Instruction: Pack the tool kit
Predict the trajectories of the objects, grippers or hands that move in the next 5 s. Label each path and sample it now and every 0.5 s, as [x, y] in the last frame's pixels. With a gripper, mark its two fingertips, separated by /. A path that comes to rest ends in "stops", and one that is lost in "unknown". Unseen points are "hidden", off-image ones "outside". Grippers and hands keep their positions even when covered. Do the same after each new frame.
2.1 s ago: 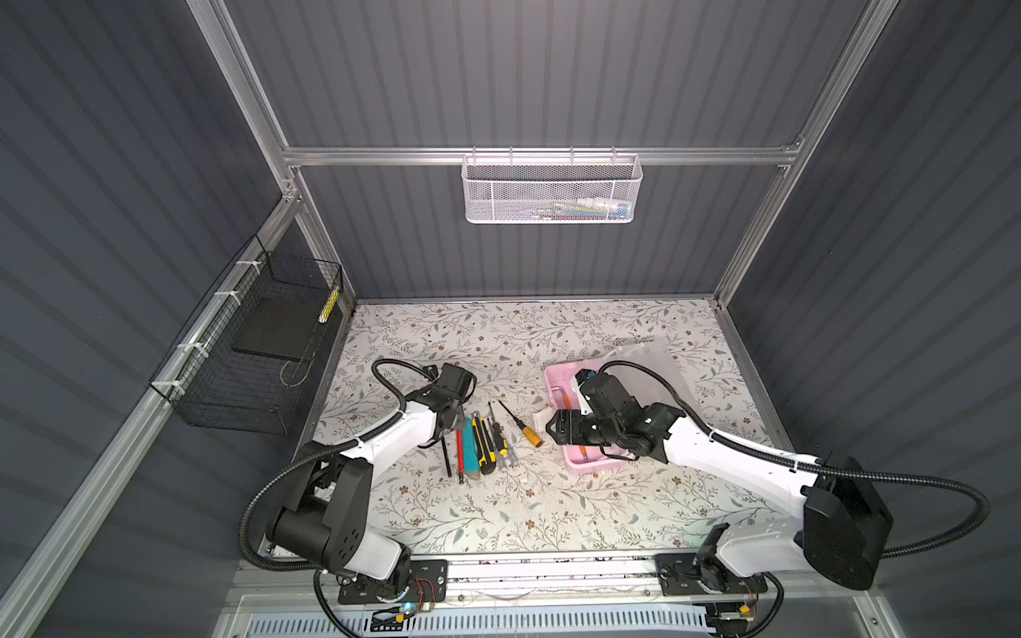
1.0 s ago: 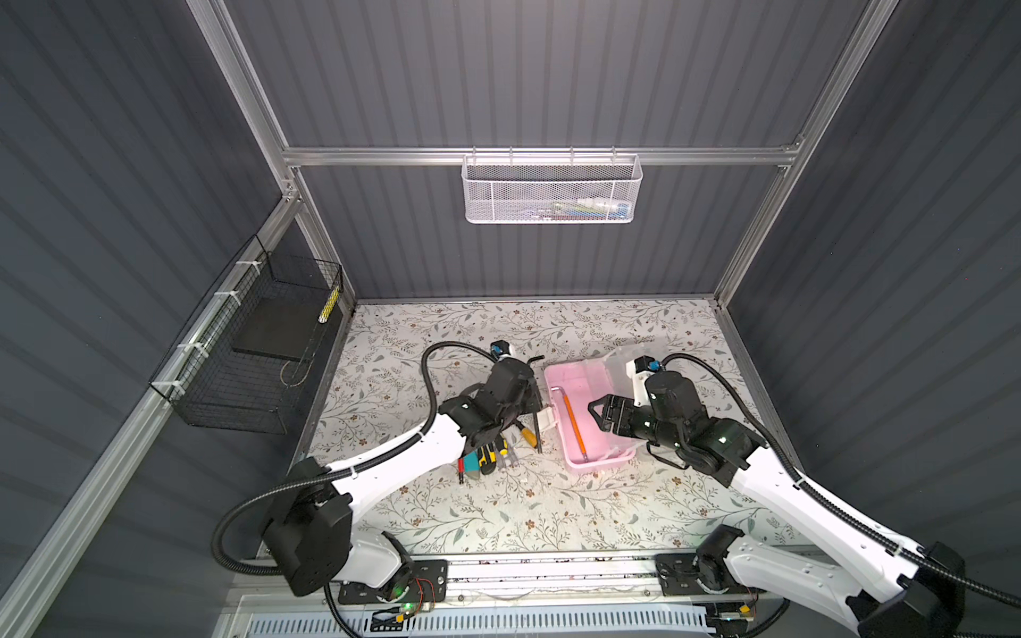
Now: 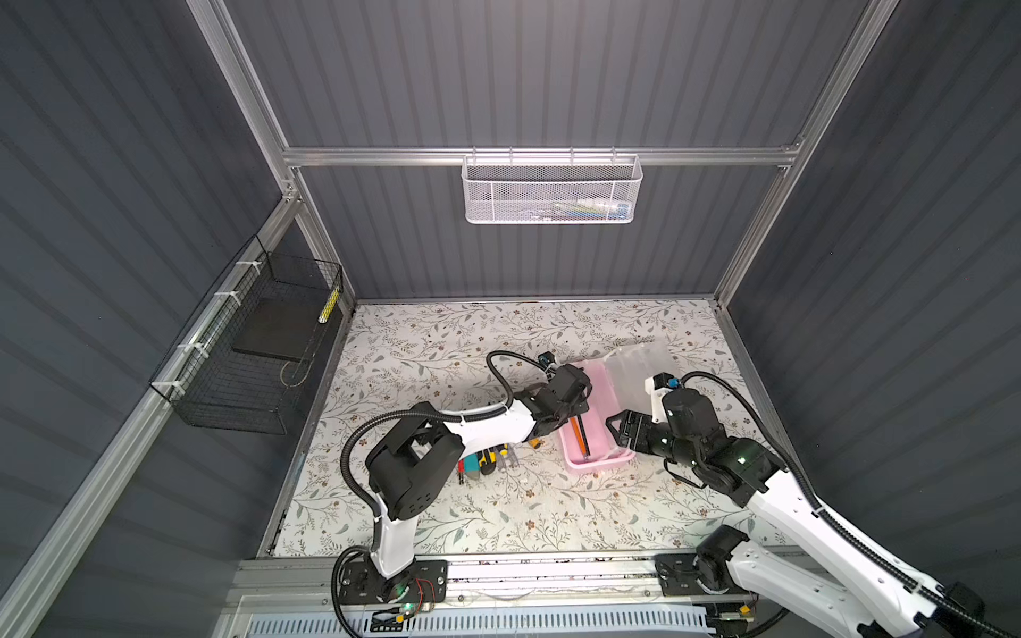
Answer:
red hex key: [459, 450] [459, 450] [459, 450] [459, 450] [459, 450] [459, 450] [459, 450] [459, 450] [458, 451] [467, 442] [500, 416]
robot's left gripper: [574, 396]/[576, 396] [573, 400]/[583, 396] [569, 385]/[589, 381] [521, 388]/[544, 388] [452, 415]/[471, 411] [452, 427]/[462, 424] [453, 435]/[461, 433] [454, 436]/[459, 435] [454, 436]/[457, 435] [449, 426]/[452, 425] [497, 395]/[501, 394]
robot's right gripper: [607, 421]/[635, 427] [607, 421]/[634, 428] [604, 415]/[632, 420] [591, 413]/[618, 414] [568, 429]/[595, 428] [564, 430]/[591, 430] [565, 431]/[593, 431] [567, 431]/[595, 431] [565, 431]/[593, 431] [564, 429]/[593, 429] [581, 410]/[608, 414]

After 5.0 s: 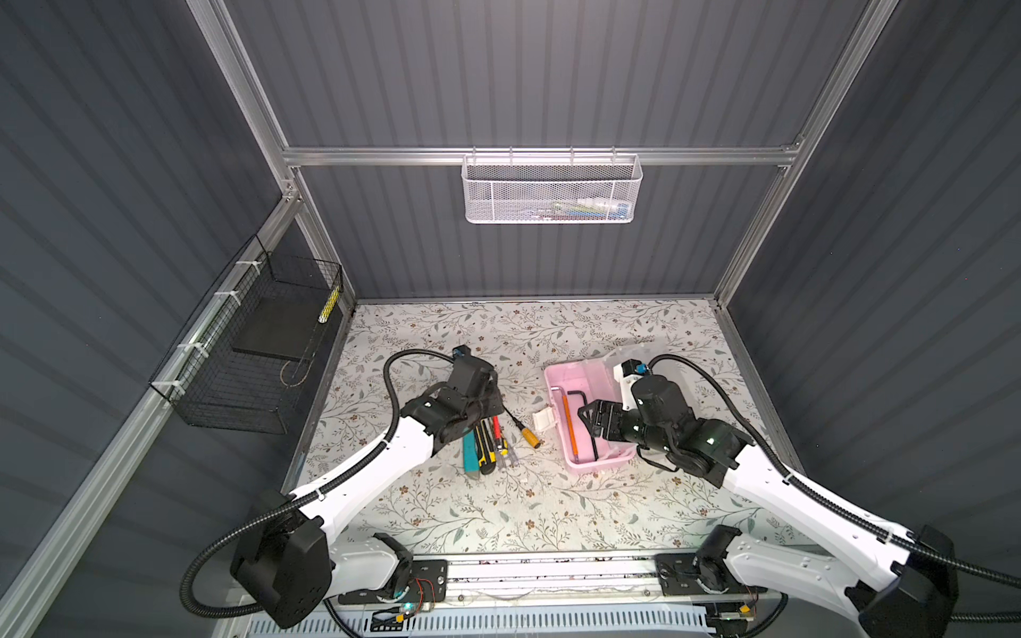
red hex key: [495, 416] [551, 413] [576, 415] [578, 420] [581, 421] [582, 422] [582, 423] [582, 423] [582, 423] hidden hidden
robot's left gripper: [491, 396]/[494, 395] [557, 388]/[560, 387] [573, 394]/[576, 393] [574, 400]/[577, 400] [573, 399]/[586, 395] [568, 391]/[588, 387] [539, 367]/[566, 366] [474, 401]/[499, 397] [459, 418]/[479, 414] [459, 446]/[475, 443] [460, 450]/[474, 447]
robot's right gripper: [579, 412]/[606, 415] [593, 410]/[619, 416] [596, 417]/[623, 423] [597, 424]/[624, 431] [596, 426]/[623, 432] [596, 422]/[623, 428] [594, 408]/[622, 410] [569, 429]/[598, 425] [553, 439]/[583, 435] stops

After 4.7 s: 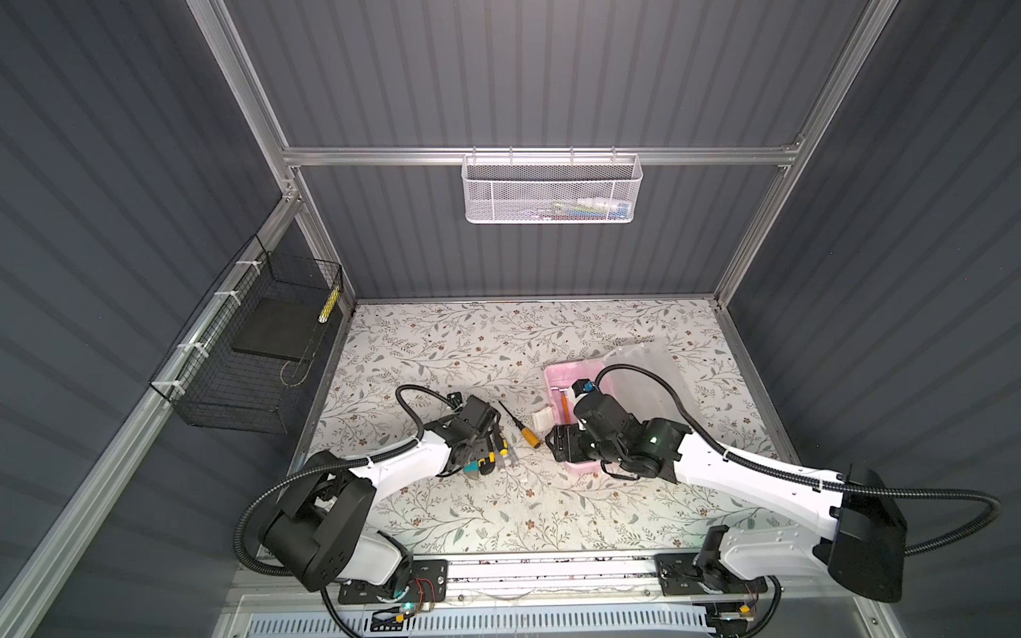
teal utility knife: [469, 445] [470, 443] [472, 437] [514, 405] [586, 382] [610, 386] [622, 390] [626, 395] stops
robot's left gripper: [460, 447]/[475, 444] [462, 446]/[474, 444] [461, 446]/[472, 444] [498, 404]/[509, 401] [587, 380]/[598, 377] [605, 390]/[614, 387] [618, 392]/[627, 388] [619, 394]/[631, 389] [613, 385]/[629, 379] [587, 355]/[612, 351] [485, 395]/[513, 392]
robot's right gripper: [546, 440]/[576, 436] [546, 441]/[576, 437] [545, 440]/[575, 436] [582, 407]/[611, 409] [642, 407]/[671, 417] [646, 413]/[675, 423] [643, 418]/[672, 429] [641, 419]/[671, 429] [636, 417]/[667, 426] [632, 414]/[661, 421] [607, 422]/[636, 426]

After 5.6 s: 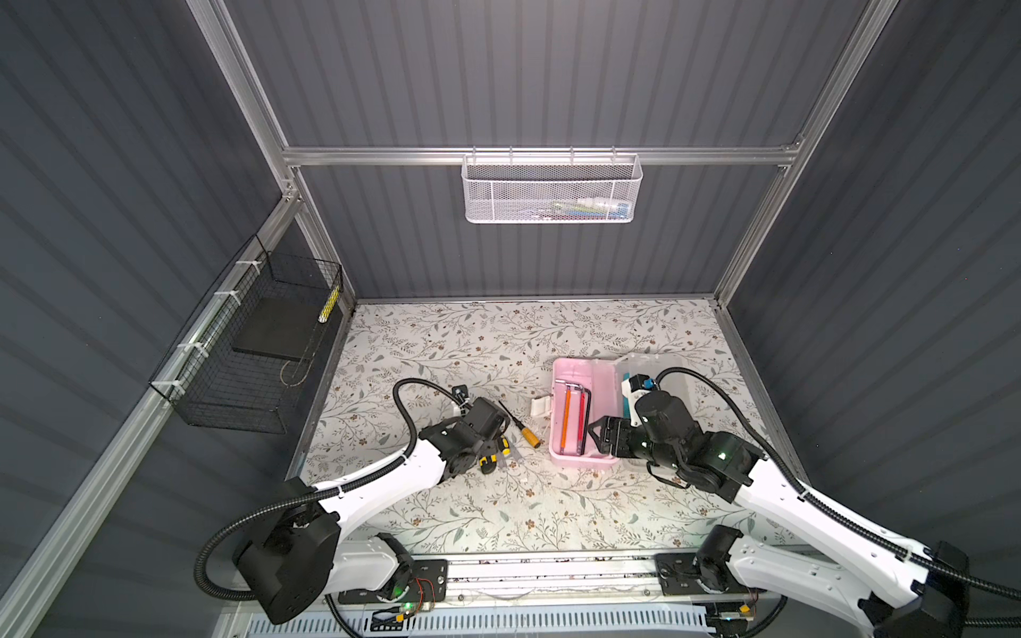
black and yellow utility knife: [483, 443] [483, 443] [483, 443] [482, 445] [480, 447] [480, 432] [533, 418] [585, 403] [609, 398] stops
robot's left gripper: [460, 438]/[486, 433] [469, 442]/[492, 437] [470, 443]/[491, 438] [470, 442]/[489, 438] [471, 442]/[484, 439] [472, 425]/[486, 423] [542, 395]/[556, 394] [602, 388]/[615, 388] [609, 394]/[622, 393] [605, 390]/[627, 388] [582, 375]/[623, 376]
robot's right gripper: [589, 428]/[618, 431] [591, 429]/[620, 432] [591, 430]/[620, 433] [590, 431]/[619, 434] [587, 431]/[615, 434] [587, 426]/[614, 430] [622, 411]/[649, 417] [641, 417]/[669, 424] [643, 420]/[673, 429] [640, 424]/[669, 433] [637, 412]/[667, 418]

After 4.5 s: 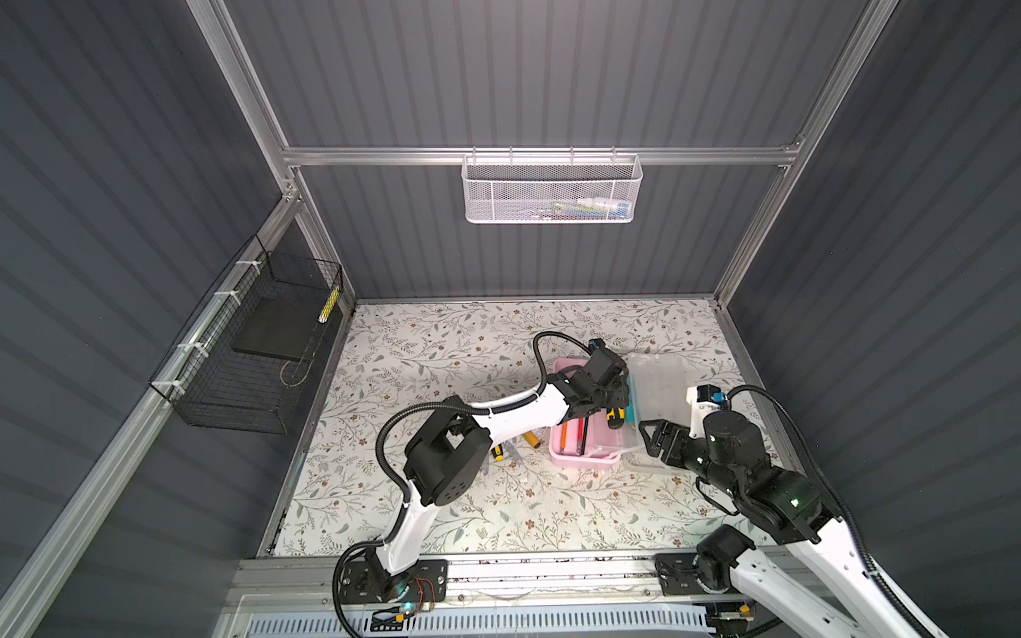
orange-handled screwdriver: [522, 426] [522, 426] [522, 426] [522, 426] [522, 426] [522, 426] [522, 426] [522, 426] hidden [616, 373] hidden
robot's left gripper: [605, 390]/[627, 389] [586, 376]/[626, 377] [499, 398]/[541, 399] [470, 430]/[509, 426] [457, 444]/[490, 435] [459, 441]/[491, 432] [459, 441]/[491, 432] [458, 442]/[490, 433] [453, 439]/[486, 429] [455, 430]/[489, 421] [464, 425]/[498, 418]
robot's right gripper: [640, 424]/[670, 433] [637, 414]/[667, 420] [613, 415]/[642, 417] [552, 429]/[569, 424] [518, 432]/[533, 426] [514, 437]/[529, 430] [518, 438]/[532, 432] [520, 440]/[528, 437] [521, 427]/[528, 425] [603, 402]/[612, 401] [658, 430]/[667, 431]

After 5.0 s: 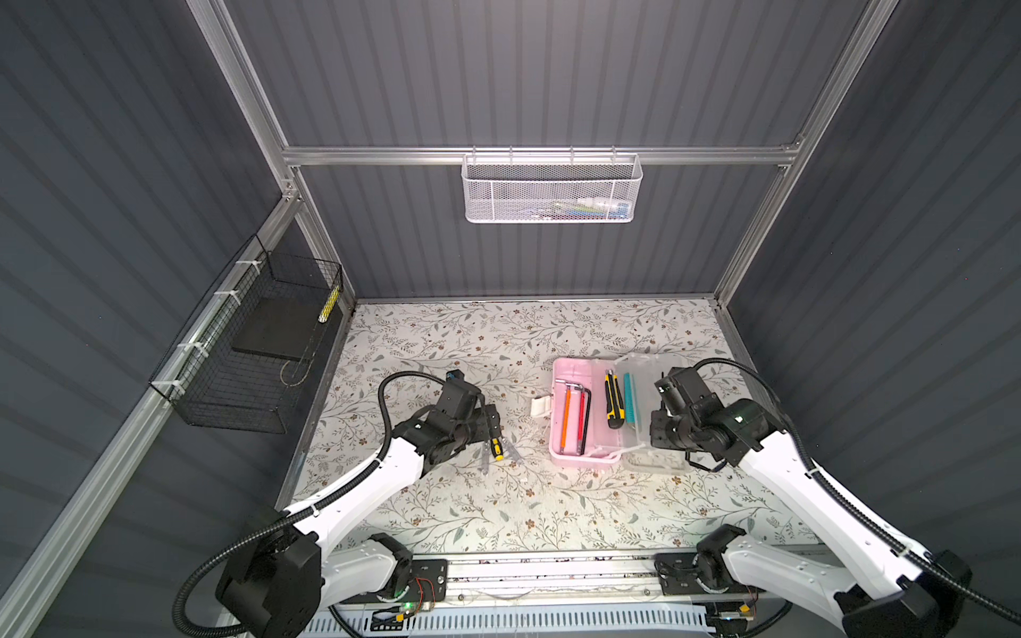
robot's left gripper: [464, 425]/[498, 418] [466, 424]/[500, 417] [466, 425]/[500, 418] [466, 427]/[499, 420] [460, 447]/[488, 441] [453, 449]/[479, 438] stops
robot's right gripper: [657, 431]/[667, 432] [650, 422]/[659, 422] [640, 416]/[660, 417] [641, 398]/[661, 401] [594, 417]/[609, 414] [531, 443]/[546, 437] [507, 448]/[519, 442] [508, 453]/[518, 448] [510, 452]/[516, 449] [523, 429]/[529, 426] [640, 402]/[648, 402]

